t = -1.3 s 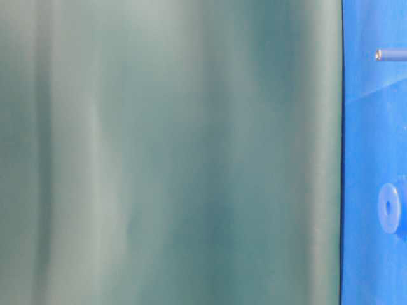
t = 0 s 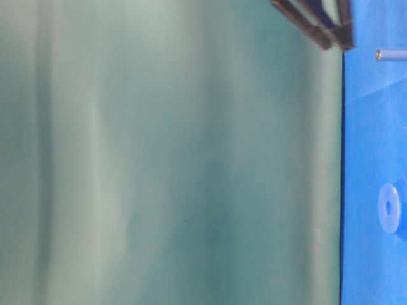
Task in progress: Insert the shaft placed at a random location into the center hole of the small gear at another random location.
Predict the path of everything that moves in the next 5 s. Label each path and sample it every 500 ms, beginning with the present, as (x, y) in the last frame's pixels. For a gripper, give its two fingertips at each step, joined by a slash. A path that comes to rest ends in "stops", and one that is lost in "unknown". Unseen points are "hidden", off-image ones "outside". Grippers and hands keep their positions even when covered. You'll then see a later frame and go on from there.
light blue cylindrical shaft: (404, 55) (404, 55) (404, 55) (394, 56) (365, 57) (343, 83) (335, 152) (331, 201) (342, 210) (361, 208) (333, 211)
black robot gripper: (348, 49)/(327, 47) (391, 65)/(365, 61) (389, 67)/(380, 67) (379, 69)/(372, 69) (349, 70)/(343, 70) (327, 96)/(322, 96) (320, 165)/(316, 164) (316, 215)/(312, 214) (328, 225)/(324, 224) (346, 225)/(342, 224) (318, 226)/(314, 225)

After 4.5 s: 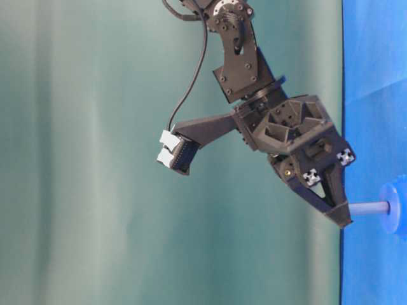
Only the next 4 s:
light blue cylindrical shaft: (361, 208) (330, 212) (348, 212) (362, 211) (344, 211) (358, 214) (362, 214) (352, 213) (356, 212)
black robot gripper: (346, 225)/(342, 224) (315, 227)/(311, 225) (334, 227)/(330, 226) (347, 228)/(343, 227) (330, 227)/(326, 225) (344, 231)/(340, 230) (347, 234)/(343, 232) (337, 232)/(333, 230) (342, 230)/(338, 228)

